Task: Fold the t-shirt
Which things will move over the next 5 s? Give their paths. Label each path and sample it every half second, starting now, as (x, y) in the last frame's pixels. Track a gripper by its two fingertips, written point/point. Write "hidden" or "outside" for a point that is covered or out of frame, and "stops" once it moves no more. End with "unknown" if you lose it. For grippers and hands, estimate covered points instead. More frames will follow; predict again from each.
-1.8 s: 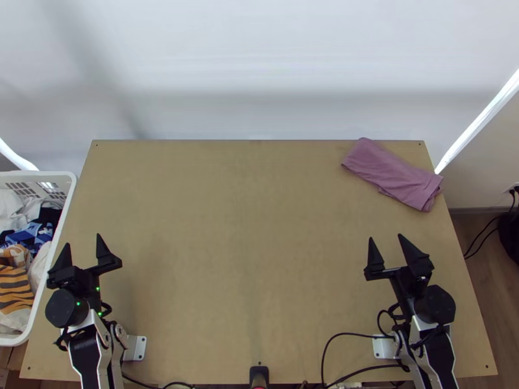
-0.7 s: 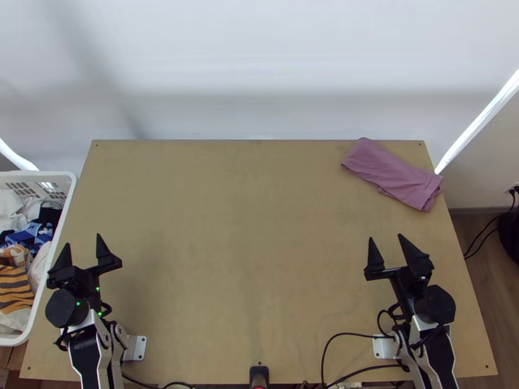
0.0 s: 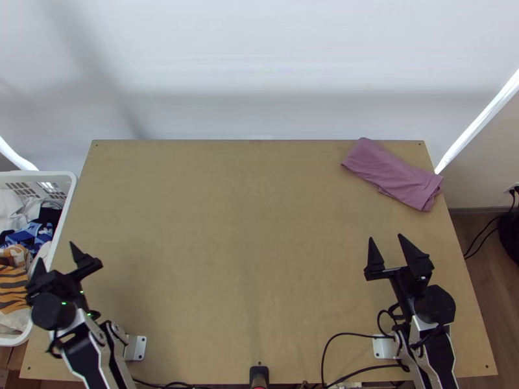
white t-shirt with tiger print: (15, 284) (15, 284) (15, 284) (15, 284) (15, 280) (15, 274) (22, 226) (79, 189) (183, 209) (209, 217) (241, 226)
robot's left gripper: (58, 247)/(58, 247) (12, 239)/(12, 239) (6, 244)/(6, 244) outside outside outside outside (23, 116)/(23, 116) (180, 163)/(180, 163) (286, 207)/(286, 207) (357, 213)/(357, 213)

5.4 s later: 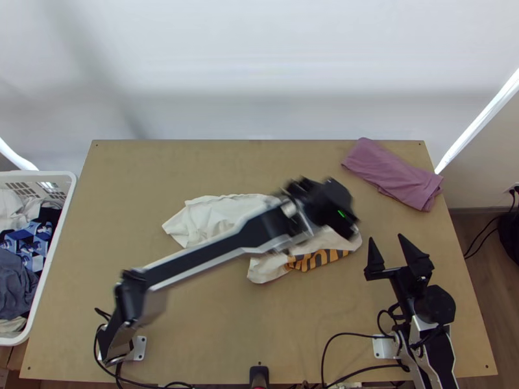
robot's left gripper: (337, 192)/(337, 192) (238, 168)/(238, 168) (182, 188)/(182, 188) (167, 208)/(167, 208) (166, 245)/(166, 245) (160, 230)/(160, 230) (135, 222)/(135, 222) (127, 233)/(127, 233) stops
robot's right gripper: (385, 235)/(385, 235) (385, 235)/(385, 235) (385, 235)/(385, 235) (385, 235)/(385, 235) (379, 236)/(379, 236) (356, 209)/(356, 209) (302, 211)/(302, 211) (269, 226)/(269, 226) (260, 229)/(260, 229) (260, 234)/(260, 234) (281, 238)/(281, 238)

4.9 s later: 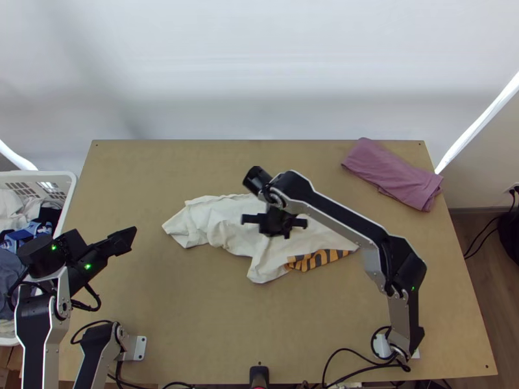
white t-shirt with tiger print: (266, 233) (269, 230) (272, 227) (276, 224) (277, 224) (277, 224) (277, 224) (274, 220) (274, 212) (274, 207) (269, 220)
robot's left gripper: (126, 231)/(126, 231) (134, 231)/(134, 231) (149, 223)/(149, 223) (180, 233)/(180, 233) (192, 238)/(192, 238) (195, 244)/(195, 244) (202, 240)/(202, 240) (195, 227)/(195, 227) (128, 174)/(151, 163) (149, 213)/(172, 205) (180, 275)/(204, 284)
robot's right gripper: (269, 234)/(269, 234) (306, 214)/(306, 214) (343, 215)/(343, 215) (364, 222)/(364, 222) (366, 220)/(366, 220) (366, 218)/(366, 218) (362, 216)/(362, 216) (363, 215)/(363, 215) (391, 174)/(391, 174) (385, 179)/(385, 179) (383, 184)/(383, 184)

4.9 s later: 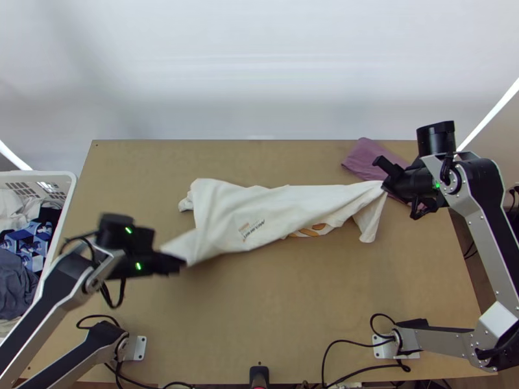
white t-shirt with tiger print: (271, 216) (260, 236) (260, 236) (259, 236) (254, 214) (248, 148) (277, 187) (277, 224) (274, 235) (273, 240) (272, 241)
robot's left gripper: (175, 259)/(199, 265) (196, 288)/(196, 288) (190, 223)/(190, 223) (196, 214)/(196, 214) (205, 190)/(205, 190) (159, 105)/(175, 97) (179, 200)/(204, 197) (228, 299)/(235, 306) (235, 250)/(235, 250) (231, 191)/(231, 191) (235, 184)/(235, 184)
robot's right gripper: (383, 185)/(383, 185) (381, 187)/(381, 187) (374, 188)/(374, 188) (372, 184)/(372, 184) (369, 173)/(369, 173) (380, 108)/(380, 108) (380, 121)/(380, 121) (378, 125)/(378, 125) (377, 132)/(377, 132) (375, 133)/(375, 133) (370, 134)/(370, 134)

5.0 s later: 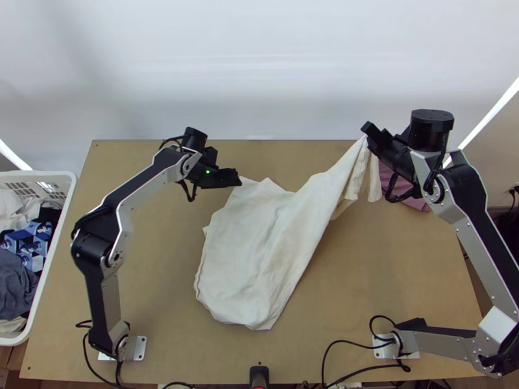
white t-shirt with tiger print: (272, 241) (272, 241) (272, 241) (272, 235) (269, 204) (270, 203) (271, 216) (268, 212) (267, 212) (267, 212) (269, 203)
robot's left gripper: (235, 184)/(235, 184) (242, 175)/(242, 175) (245, 178)/(245, 178) (239, 174)/(239, 174) (192, 121)/(217, 115) (185, 140)/(211, 133) (212, 166)/(234, 162) (227, 146)/(227, 146) (220, 154)/(220, 154) (222, 160)/(222, 160) (222, 158)/(222, 158)
robot's right gripper: (370, 134)/(370, 134) (368, 134)/(368, 134) (369, 133)/(369, 133) (373, 136)/(373, 136) (402, 143)/(402, 143) (398, 129)/(398, 129) (382, 150)/(382, 150) (376, 153)/(376, 153) stops

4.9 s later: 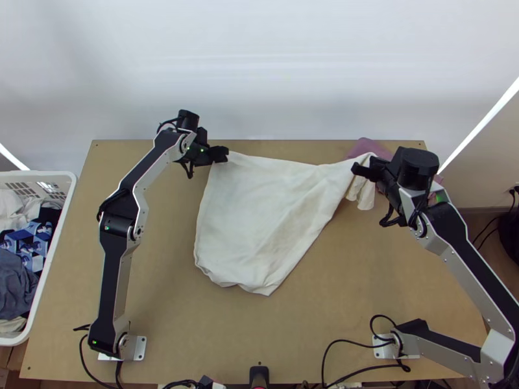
white t-shirt with tiger print: (267, 212) (276, 168) (285, 123) (289, 88) (276, 93) (264, 97) (260, 239) (258, 276) (257, 281) (263, 258) (258, 220)
robot's left gripper: (222, 159)/(222, 159) (217, 147)/(217, 147) (182, 80)/(182, 80) (83, 30)/(118, 15) (24, 3)/outside outside outside (90, 219)/(112, 214) (124, 202)/(150, 191) (144, 178)/(159, 169) (150, 138)/(150, 138)
robot's right gripper: (373, 154)/(373, 154) (393, 150)/(393, 150) (430, 91)/(430, 91) outside outside outside outside (391, 202)/(391, 202) (373, 181)/(373, 181) (362, 158)/(362, 158) (356, 132)/(356, 132)

